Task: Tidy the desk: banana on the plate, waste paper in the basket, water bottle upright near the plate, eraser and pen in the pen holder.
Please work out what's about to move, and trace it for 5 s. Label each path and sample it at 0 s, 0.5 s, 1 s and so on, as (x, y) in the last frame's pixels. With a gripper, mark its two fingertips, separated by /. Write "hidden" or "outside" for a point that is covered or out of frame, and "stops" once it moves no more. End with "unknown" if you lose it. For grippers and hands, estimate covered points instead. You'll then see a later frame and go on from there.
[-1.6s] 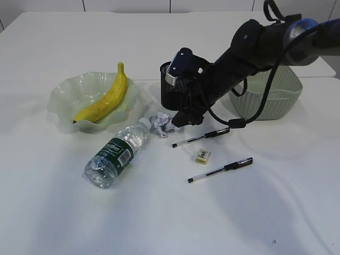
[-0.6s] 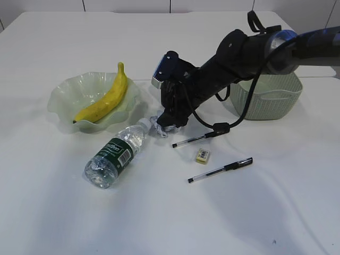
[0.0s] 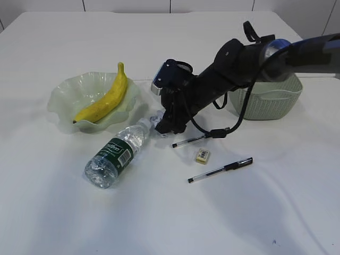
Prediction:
crumpled waste paper: (165, 124) (164, 124) (162, 123) (159, 119) (158, 106) (160, 79) (167, 24) (205, 14) (243, 4) (266, 16) (267, 40)
robot's right gripper: (161, 129)/(169, 112) (159, 128)/(167, 111) (161, 126)/(165, 118) (164, 120)/(164, 119) (163, 107)/(164, 106) (163, 81)/(164, 79) (167, 18)/(169, 17) outside outside (267, 17)/(269, 16) (270, 41)/(272, 40)

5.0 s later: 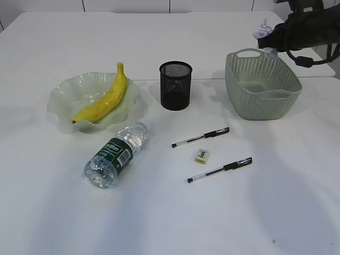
crumpled waste paper: (267, 40) (269, 46) (268, 54) (266, 61) (263, 66) (256, 76) (253, 82) (253, 83) stops
robot's right gripper: (270, 41)/(272, 40) (273, 44)/(276, 44) (269, 60)/(272, 59) (269, 61)/(272, 60) (265, 61)/(275, 59) (262, 61)/(276, 60) (264, 46)/(280, 45) (268, 14)/(285, 12) outside outside outside

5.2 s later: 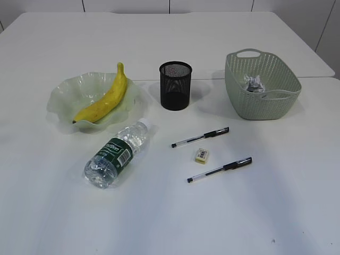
robot's left gripper: outside outside outside outside (93, 68)/(106, 69) (101, 107)/(117, 111) (103, 114)/(121, 120) (108, 128)/(125, 136) (120, 118)/(138, 128) (118, 84)/(140, 92) (127, 109)/(146, 119)

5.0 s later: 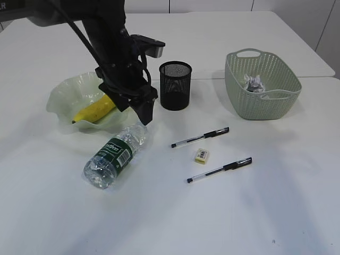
clear water bottle with green label: (117, 154) (118, 155) (119, 156) (120, 156) (120, 156) (120, 156) (119, 156) (119, 150) (119, 121) (112, 97) (105, 74)
robot's left gripper: (127, 108)/(147, 117) (126, 119)/(145, 129) (127, 131)/(145, 141) (127, 134)/(145, 144) (127, 137)/(144, 147) (126, 138)/(142, 147) (128, 139)/(141, 146) (129, 135)/(141, 142) (130, 102)/(143, 109) (121, 59)/(136, 66) (111, 38)/(127, 45)

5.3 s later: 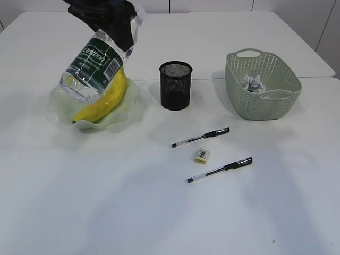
robot's left gripper: (109, 34)/(125, 41) outside outside outside outside outside outside outside outside outside outside

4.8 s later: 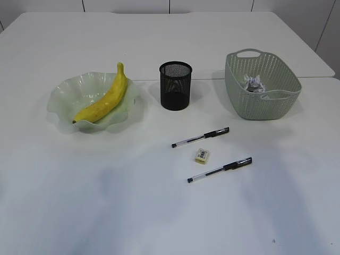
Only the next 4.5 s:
clear water bottle with green label: hidden hidden hidden (25, 106) (47, 129) (57, 139) (63, 137) (68, 134) stops
robot's left gripper: outside outside outside (3, 86)/(24, 91) (38, 116)/(56, 120) (46, 125)/(63, 129) (55, 126)/(72, 130) (57, 125)/(74, 130) stops

